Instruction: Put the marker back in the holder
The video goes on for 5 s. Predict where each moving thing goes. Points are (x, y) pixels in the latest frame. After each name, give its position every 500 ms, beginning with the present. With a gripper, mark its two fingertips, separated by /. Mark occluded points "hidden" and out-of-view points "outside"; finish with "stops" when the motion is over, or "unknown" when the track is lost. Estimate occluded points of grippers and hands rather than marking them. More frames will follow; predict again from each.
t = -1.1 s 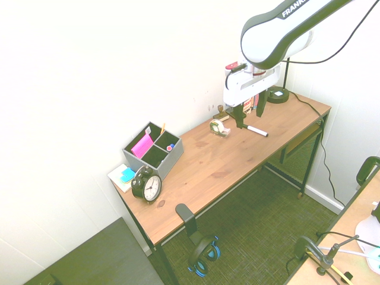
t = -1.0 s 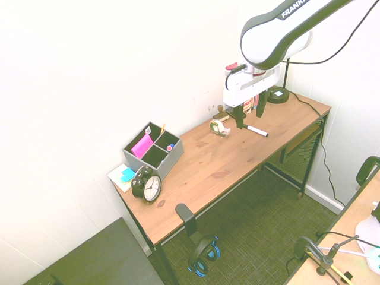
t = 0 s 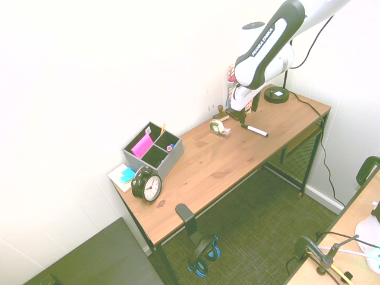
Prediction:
white marker with black cap: (255, 130) (255, 130) (255, 130) (255, 130) (255, 129) (253, 125) (231, 127) (194, 143) (167, 153) (163, 154) (158, 155)
gripper: (252, 110)/(242, 121) (258, 117)/(247, 127) (263, 121)/(252, 131) (262, 125)/(255, 132) (261, 128)/(257, 131) (257, 126)/(256, 126) (239, 121)/(237, 121) (198, 147)/(196, 147) (167, 151)/(165, 151) (163, 151)/(161, 151) (161, 156)/(159, 156)

